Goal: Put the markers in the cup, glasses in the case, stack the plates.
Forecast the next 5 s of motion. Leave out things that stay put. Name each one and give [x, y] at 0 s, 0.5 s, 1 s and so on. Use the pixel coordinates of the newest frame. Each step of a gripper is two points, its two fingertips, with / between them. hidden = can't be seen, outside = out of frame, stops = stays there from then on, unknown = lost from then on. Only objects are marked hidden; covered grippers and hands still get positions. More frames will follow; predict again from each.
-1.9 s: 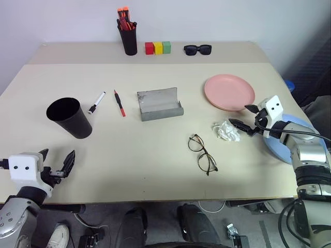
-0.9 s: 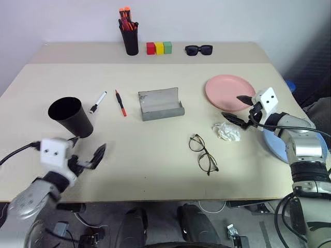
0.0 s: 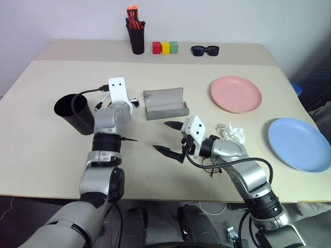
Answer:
red and black pen: hidden hidden [105, 18] [55, 50] [51, 71] [69, 90] [84, 105] [82, 107] [79, 109] stops
left gripper: [121, 106]/[130, 106] [126, 107]/[130, 107] [109, 44]/[113, 44] [60, 63]/[64, 63] [45, 79]/[55, 76] [43, 87]/[61, 82] [53, 92]/[73, 87] [77, 94]/[98, 92] [91, 103]/[108, 103] [96, 106]/[104, 106] [108, 97]/[111, 97]
right gripper: [153, 145]/[164, 122] [153, 143]/[165, 121] [154, 129]/[168, 109] [140, 125]/[154, 106] [133, 127]/[148, 106] [132, 127]/[147, 107] [131, 126]/[147, 107] [130, 123]/[147, 104] [131, 121]/[147, 102] stops

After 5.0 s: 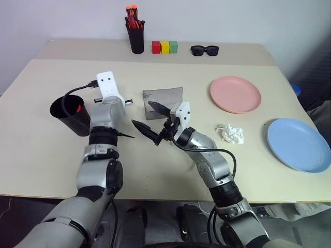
white marker with black cap: hidden [62, 26] [36, 54] [35, 73] hidden hidden hidden hidden hidden hidden hidden
grey glasses case: [164, 104] [164, 104] [164, 104] [164, 104] [164, 104] [165, 104] [168, 106] [168, 117] [168, 127] [166, 130] [166, 130]
left gripper: [108, 97]/[111, 97] [74, 56]/[78, 55] [43, 76]/[49, 75] [42, 92]/[47, 91] [70, 92]/[79, 95] [114, 87]/[130, 96] [149, 98]/[167, 106] [155, 117]/[165, 124] [161, 136]/[163, 141] [160, 136]/[162, 149] [157, 132]/[159, 148]
right gripper: [131, 120]/[148, 101] [134, 122]/[149, 104] [131, 123]/[147, 105] [131, 123]/[146, 105] [143, 121]/[157, 102] [161, 117]/[175, 98] [186, 118]/[200, 98] [200, 128]/[215, 108] [214, 137]/[230, 119] [210, 144]/[224, 125] [206, 152]/[219, 134]

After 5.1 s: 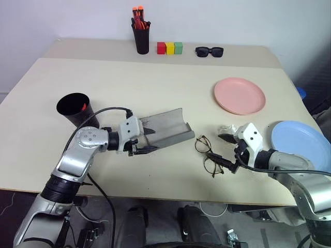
grey glasses case: [166, 130] [166, 127] [166, 122] [165, 127] [166, 129] [165, 129] [164, 129] [165, 129] [162, 129] [164, 129] [165, 129]
round-framed eyeglasses: [209, 156] [209, 156] [209, 156] [209, 156] [210, 156] [209, 155] [209, 155] [213, 147] [154, 120] [163, 132] [166, 133]
left gripper: [156, 132]/[158, 148] [160, 136]/[163, 148] [157, 134]/[159, 139] [160, 131]/[162, 143] [150, 132]/[155, 148] [148, 136]/[155, 152] [149, 135]/[158, 149] [147, 134]/[157, 147] [113, 123]/[127, 131] [112, 135]/[126, 144] [123, 121]/[132, 127]
right gripper: [205, 153]/[218, 135] [204, 153]/[217, 136] [204, 152]/[219, 135] [204, 151]/[219, 135] [201, 151]/[216, 137] [204, 151]/[217, 142] [208, 152]/[218, 146] [212, 145]/[214, 143] [154, 115]/[156, 113] [162, 130]/[163, 128] [168, 132]/[171, 125]

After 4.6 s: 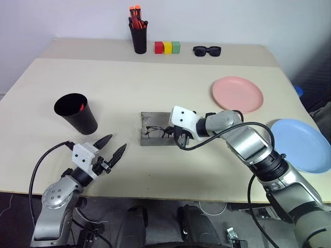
grey glasses case: [164, 129] [165, 129] [167, 129] [167, 132] [166, 136] stops
pink plate: [238, 95] [240, 95] [243, 96] [242, 96] [241, 96] [240, 95] [240, 93] [240, 91] [258, 100] [282, 125] [302, 144]
left gripper: [112, 134]/[127, 144] [126, 118]/[134, 123] [145, 93]/[147, 95] [152, 108]/[153, 109] [158, 122]/[159, 124] [162, 130]/[163, 133] [162, 128]/[164, 131] [162, 126]/[164, 129] [168, 127]/[170, 129] [176, 129]/[178, 131] [183, 131]/[184, 133]
right gripper: [164, 131]/[165, 129] [169, 132]/[173, 124] [180, 138]/[186, 126] [189, 139]/[195, 127] [197, 140]/[204, 128] [206, 135]/[212, 124] [217, 123]/[222, 115] [228, 112]/[231, 107] [238, 115]/[243, 108] [246, 128]/[256, 115] [234, 142]/[246, 126]

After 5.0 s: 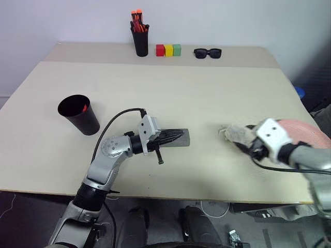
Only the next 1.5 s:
crumpled white tissue: [234, 134] [255, 134] [276, 134] [288, 134]
left gripper: [183, 131]/[184, 133] [180, 127]/[182, 129] [178, 124]/[180, 126] [162, 118]/[164, 120]
right gripper: [234, 142]/[246, 126] [251, 141]/[263, 128] [269, 139]/[279, 131] [269, 130]/[291, 116]

